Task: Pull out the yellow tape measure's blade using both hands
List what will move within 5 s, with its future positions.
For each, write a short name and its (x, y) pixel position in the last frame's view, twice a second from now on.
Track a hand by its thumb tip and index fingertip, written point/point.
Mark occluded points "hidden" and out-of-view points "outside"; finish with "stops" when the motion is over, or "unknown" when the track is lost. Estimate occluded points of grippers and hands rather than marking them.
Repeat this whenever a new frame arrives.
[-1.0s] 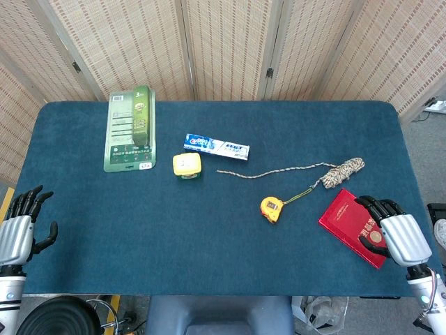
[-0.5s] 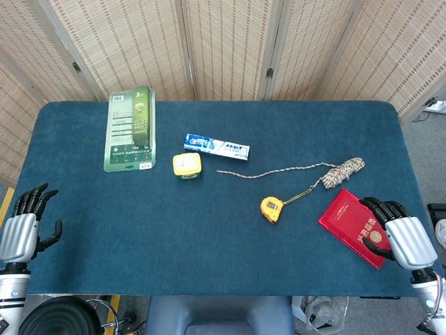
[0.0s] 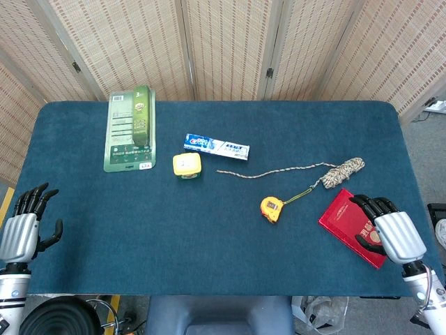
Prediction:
yellow tape measure: (272, 209) (272, 209) (272, 209) (269, 209) (263, 207) (263, 206) (263, 206) (248, 200) (226, 192) (208, 189) (197, 187)
left robot hand: (60, 220)/(58, 191) (56, 221)/(54, 192) (55, 221)/(53, 192) (54, 222)/(51, 193) (47, 223)/(45, 195) (47, 224)/(44, 195) (47, 224)/(43, 195) (69, 210)/(68, 180) (118, 204)/(118, 168) (154, 202)/(153, 166) (174, 200)/(170, 166)
right robot hand: (356, 236)/(350, 199) (314, 227)/(300, 188) (293, 217)/(277, 183) (275, 216)/(256, 186) (265, 216)/(245, 184) (269, 216)/(253, 188) (269, 216)/(256, 193) (253, 212)/(241, 186) (232, 203)/(220, 176) (213, 201)/(203, 173) (202, 199)/(193, 172)

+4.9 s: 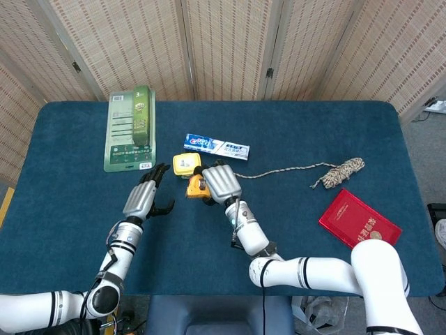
yellow tape measure: (198, 187) (193, 188) (188, 189) (187, 187) (187, 187) (189, 189) (191, 189) (192, 189) (194, 188) (204, 185) (227, 180)
left robot hand: (174, 200)/(169, 165) (177, 200)/(172, 166) (176, 199)/(169, 166) (178, 201)/(173, 168) (180, 201)/(175, 168) (180, 199)/(173, 168) (175, 194)/(168, 166) (166, 190)/(161, 167) (163, 189)/(163, 180) (151, 186)/(153, 183) (133, 182)/(135, 178)
right robot hand: (203, 199)/(194, 172) (197, 200)/(189, 172) (192, 200)/(183, 174) (191, 199)/(183, 172) (191, 199)/(183, 172) (192, 200)/(185, 173) (193, 200)/(186, 174) (195, 200)/(187, 174) (197, 199)/(189, 173) (208, 196)/(200, 170) (231, 192)/(223, 165)

